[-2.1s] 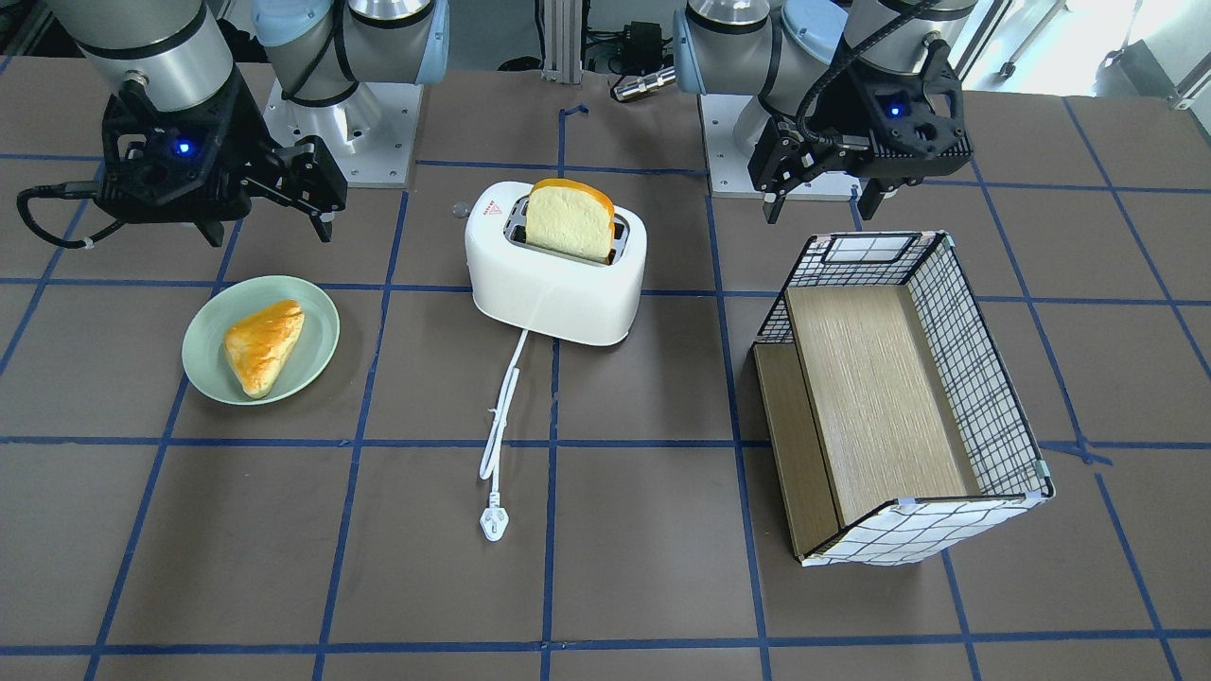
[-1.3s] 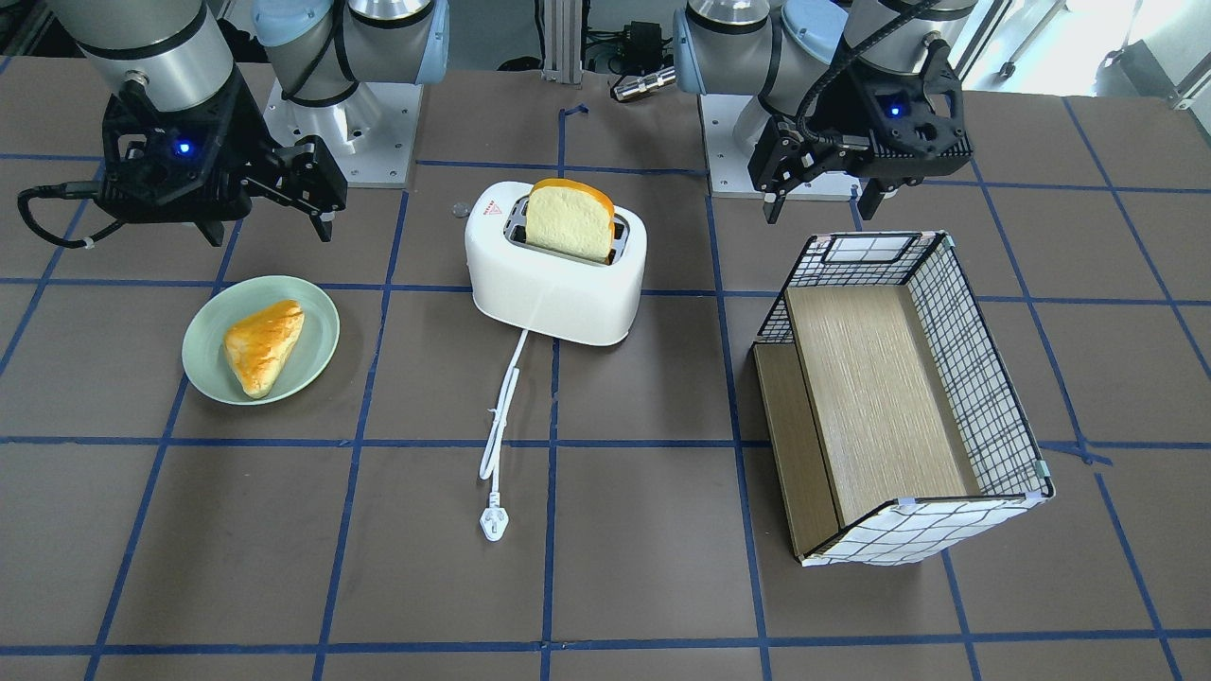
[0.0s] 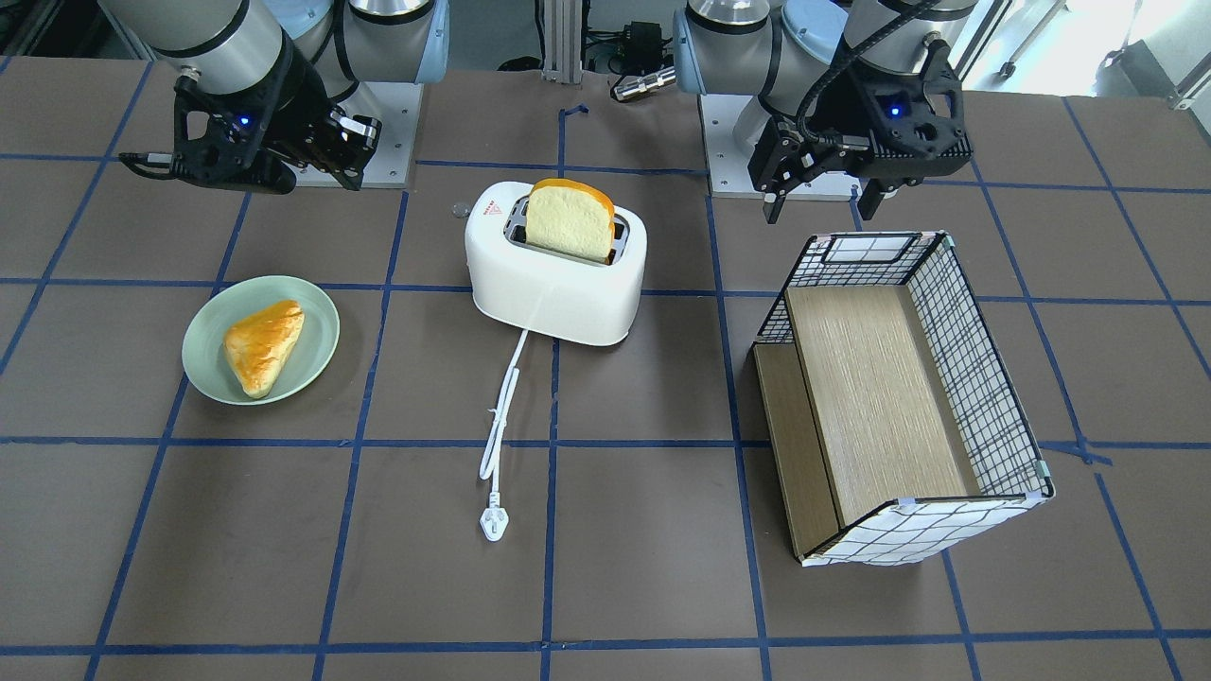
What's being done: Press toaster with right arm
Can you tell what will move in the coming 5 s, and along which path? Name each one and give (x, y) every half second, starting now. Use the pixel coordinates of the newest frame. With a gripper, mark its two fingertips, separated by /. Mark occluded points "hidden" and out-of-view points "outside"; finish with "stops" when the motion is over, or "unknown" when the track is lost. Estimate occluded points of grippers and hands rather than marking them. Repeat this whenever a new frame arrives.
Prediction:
robot's right gripper: (356, 185)/(355, 185) (374, 179)/(373, 179) (398, 189)/(398, 189) (438, 200)/(437, 200) (455, 208)/(455, 208) (458, 205)/(457, 205) (459, 191)/(459, 191) (462, 193)/(461, 193) (462, 202)/(462, 202) (464, 210)/(464, 210) (465, 223)/(465, 223)

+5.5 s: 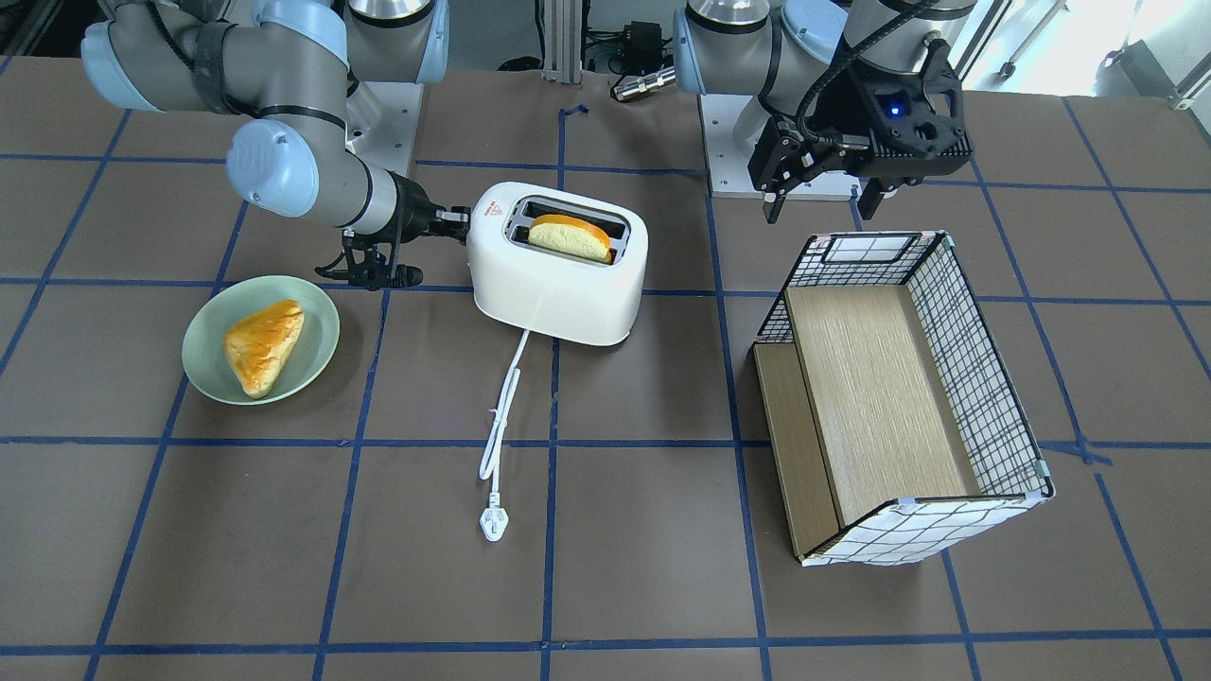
slice of bread: (570, 253) (571, 248) (572, 240) (573, 228) stops
grey toaster lever: (466, 240) (466, 237) (465, 230) (464, 217) stops
robot's right gripper: (465, 236)/(465, 236) (464, 241)/(463, 241) (457, 243)/(457, 243) (438, 229)/(438, 229) (404, 220)/(401, 220) (374, 221)/(314, 218) (334, 243)/(252, 243) (327, 233)/(224, 236) (322, 220)/(217, 228) (318, 222)/(211, 231) (310, 229)/(206, 229)

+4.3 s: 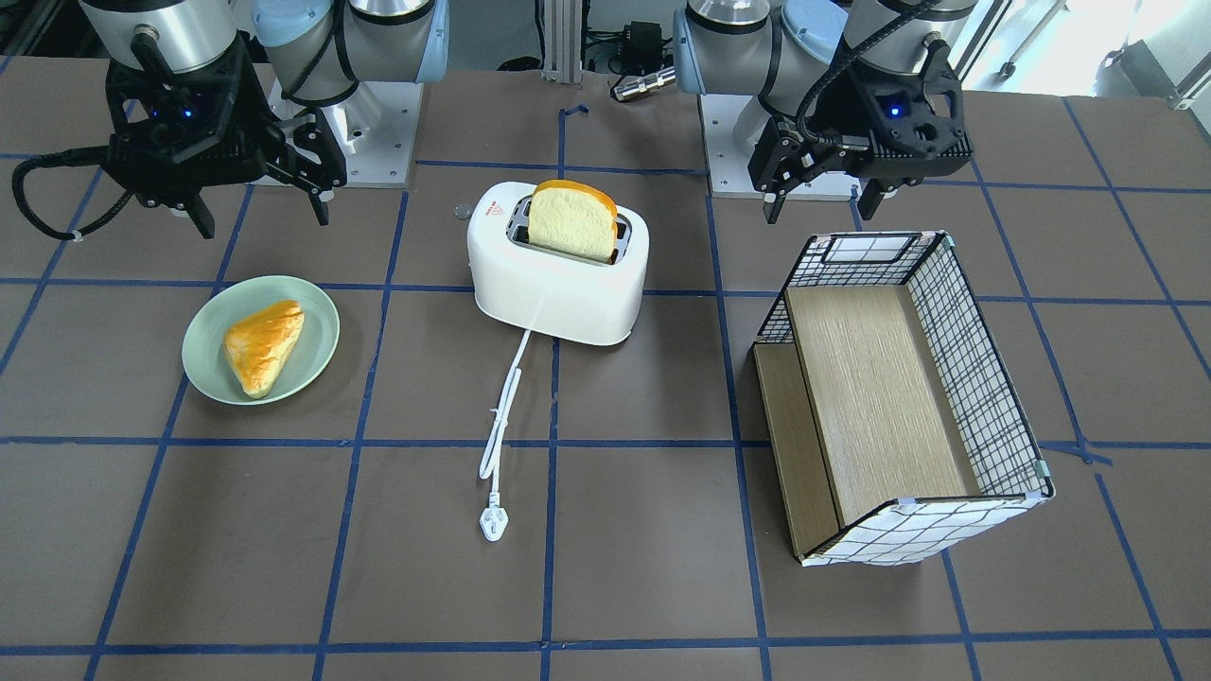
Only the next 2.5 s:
robot's right gripper: (321, 220)/(214, 232) (311, 228)/(207, 229) (301, 232)/(197, 232) (295, 233)/(192, 230) (304, 231)/(203, 228) (316, 233)/(216, 228)

